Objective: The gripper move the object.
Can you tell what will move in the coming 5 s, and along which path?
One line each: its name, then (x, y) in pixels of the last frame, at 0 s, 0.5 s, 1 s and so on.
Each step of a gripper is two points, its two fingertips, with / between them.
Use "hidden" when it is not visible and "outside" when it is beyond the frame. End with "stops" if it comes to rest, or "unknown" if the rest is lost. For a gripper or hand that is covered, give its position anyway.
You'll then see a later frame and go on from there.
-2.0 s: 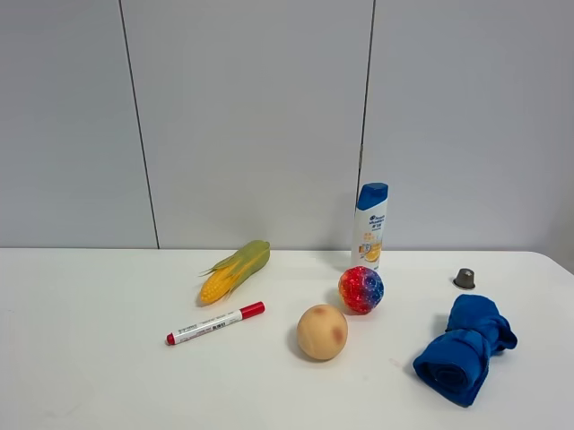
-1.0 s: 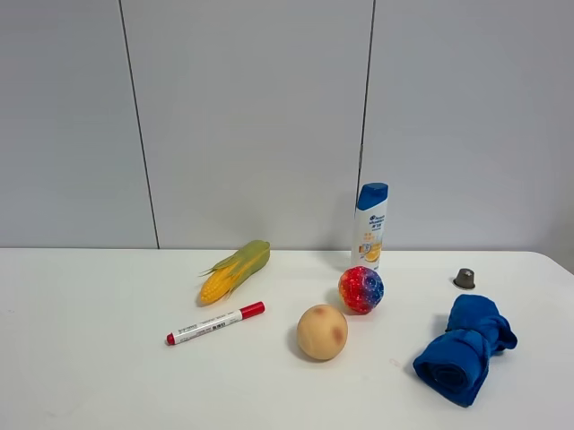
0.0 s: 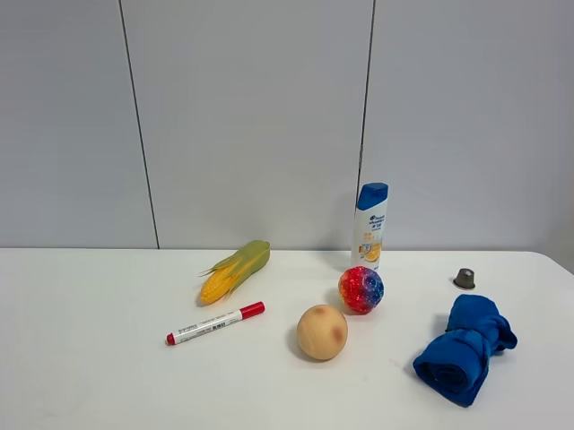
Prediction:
tan round potato: (322, 332) (322, 332) (322, 332) (322, 332) (322, 332) (322, 332) (322, 333) (322, 324) (292, 235) (251, 199) (201, 213)
black robot gripper: outside outside outside (309, 274)/(384, 257) (290, 314)/(357, 287) (288, 336)/(351, 303) (292, 348)/(347, 317) (305, 334)/(336, 310) (278, 242)/(308, 220) (241, 205)/(267, 187) (194, 219)/(214, 206)

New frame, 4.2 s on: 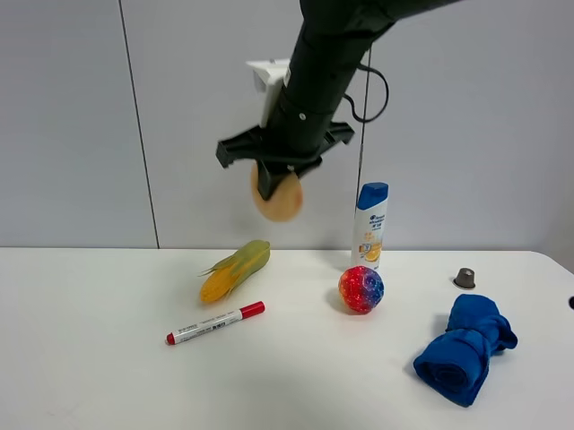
tan round potato: (277, 192) (227, 206) (178, 220) (179, 241) (183, 258) (187, 267) stops
black robot gripper: (265, 198)/(294, 177) (218, 212)/(242, 196) (171, 226)/(189, 215) (166, 246)/(192, 232) (162, 259)/(198, 243) (162, 156)/(213, 142) (164, 46)/(226, 35) outside (443, 106)/(531, 79) outside outside

